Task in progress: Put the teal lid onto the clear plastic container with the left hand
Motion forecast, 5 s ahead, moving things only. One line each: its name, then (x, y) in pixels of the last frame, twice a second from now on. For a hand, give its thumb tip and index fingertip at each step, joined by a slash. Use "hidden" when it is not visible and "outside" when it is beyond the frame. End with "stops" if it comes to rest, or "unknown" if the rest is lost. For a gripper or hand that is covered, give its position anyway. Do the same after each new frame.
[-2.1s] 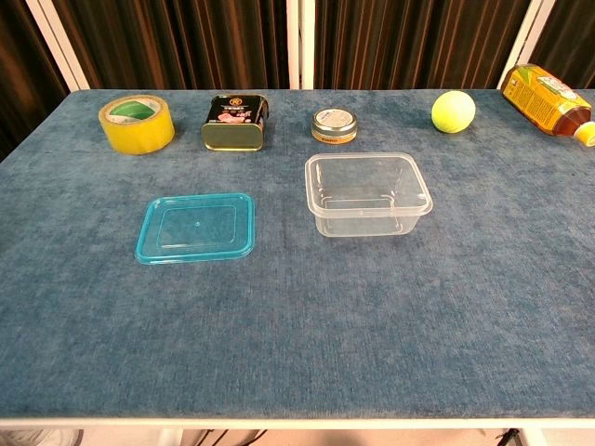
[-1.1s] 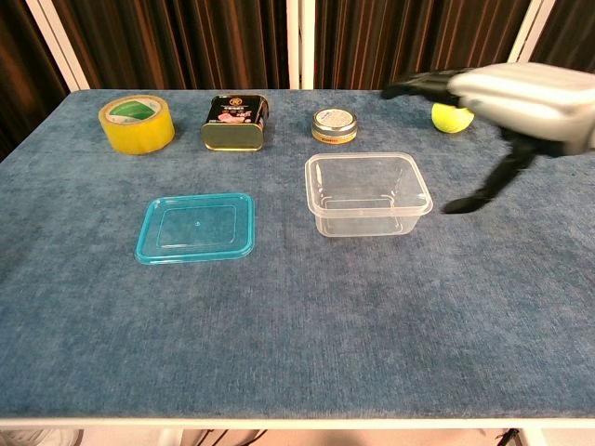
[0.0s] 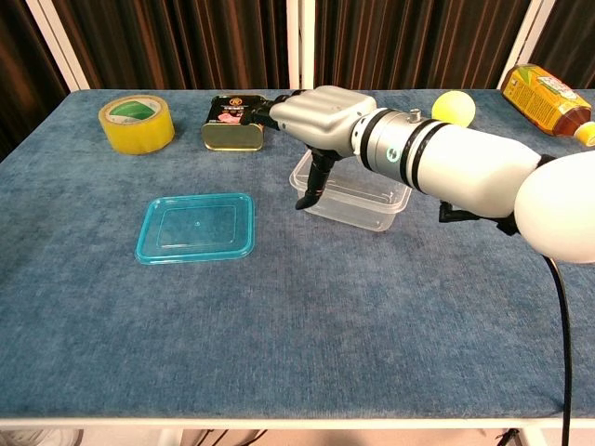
teal plastic lid: (196, 228) (196, 228) (196, 228) (196, 228) (191, 220) (191, 218) (191, 218) (191, 219) (192, 217) (217, 195) (303, 152)
left robot hand: outside (19, 202)/(89, 92) (136, 246)/(202, 149) (174, 262)/(235, 173) (157, 242)/(211, 157) (153, 240)/(207, 159) (156, 249)/(208, 173) (160, 252)/(210, 182) (162, 250)/(210, 183) (184, 227)/(236, 160) (263, 182)/(324, 116)
right robot hand: (297, 207)/(243, 122) (415, 147)/(361, 25) outside outside outside outside outside outside outside outside outside

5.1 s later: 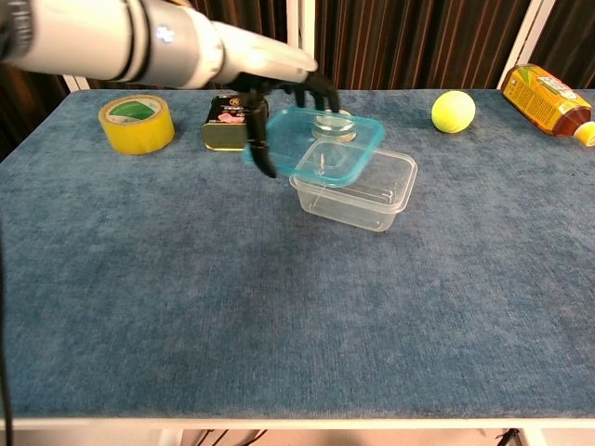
teal plastic lid: (314, 146) (351, 159) (354, 164) (355, 167) (356, 169) (355, 171) (353, 172) (352, 173) (352, 173) (345, 165) (350, 170)
left robot hand: (273, 176)/(336, 111) (317, 185)/(369, 127) (325, 188)/(370, 132) (327, 192)/(370, 136) (330, 195)/(372, 140) (329, 197)/(370, 142) (326, 197)/(370, 137) (324, 193)/(372, 126) (297, 174)/(346, 122) (251, 220)/(305, 169) (254, 234)/(308, 183)

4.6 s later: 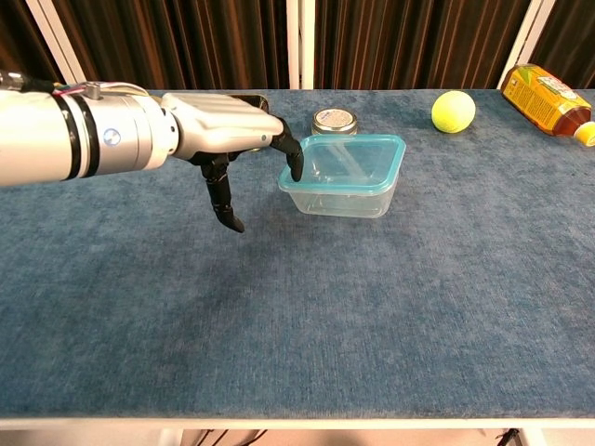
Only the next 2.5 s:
teal plastic lid: (343, 164) (351, 172) stops
clear plastic container: (343, 177) (351, 183) stops
left robot hand: (242, 230)/(297, 179) (257, 235)/(311, 184) (267, 230)/(320, 178) (290, 206)/(335, 157) (296, 207)/(337, 158) (295, 202)/(338, 152)

